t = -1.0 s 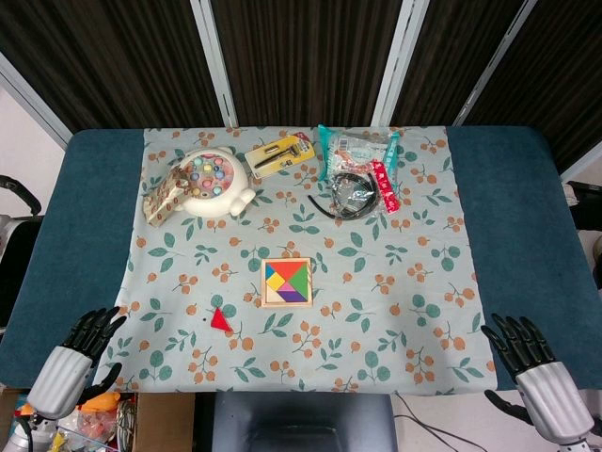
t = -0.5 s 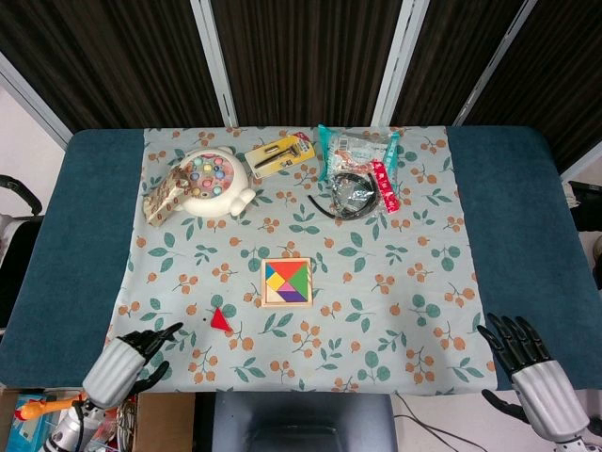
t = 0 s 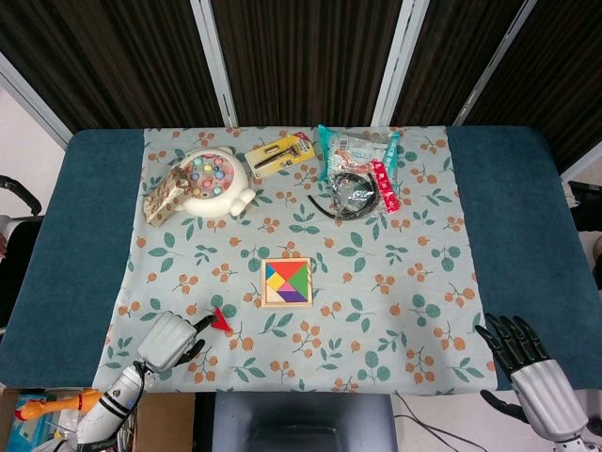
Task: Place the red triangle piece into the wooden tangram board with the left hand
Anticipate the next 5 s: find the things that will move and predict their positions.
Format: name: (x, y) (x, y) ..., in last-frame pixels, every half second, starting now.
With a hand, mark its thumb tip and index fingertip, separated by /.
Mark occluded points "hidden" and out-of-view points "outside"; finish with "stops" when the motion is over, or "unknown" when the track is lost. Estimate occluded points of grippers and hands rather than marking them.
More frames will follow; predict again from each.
red triangle piece: (220, 321) (220, 321) (220, 321) (220, 322) (221, 323) (228, 308) (246, 300) (264, 297) (271, 296) stops
left robot hand: (203, 341)/(214, 316) (214, 333)/(228, 309) (214, 334)/(225, 312) (214, 329)/(224, 311) (216, 330)/(224, 311) (224, 316)/(231, 296) (243, 307)/(249, 287) (259, 304)/(264, 283) (266, 303)/(271, 282) (269, 303)/(273, 281) (272, 304)/(277, 281)
right robot hand: (481, 392)/(475, 326) (481, 392)/(477, 326) (483, 393)/(479, 327) (484, 394)/(481, 328) (483, 394)/(479, 328) (483, 394)/(478, 328) (484, 394)/(479, 328) (486, 395)/(480, 328) (489, 398)/(486, 330) (492, 398)/(490, 331) (492, 399)/(491, 331)

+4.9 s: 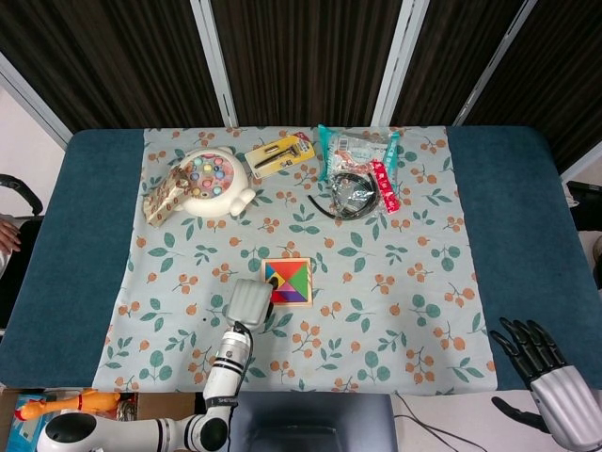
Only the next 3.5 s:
left robot hand: (272, 303)/(276, 282) (274, 305)/(279, 281) (277, 309)/(283, 284) (277, 318)/(283, 298) (277, 318)/(282, 298) (274, 315)/(279, 296) (258, 317)/(266, 292) (247, 319)/(258, 289)

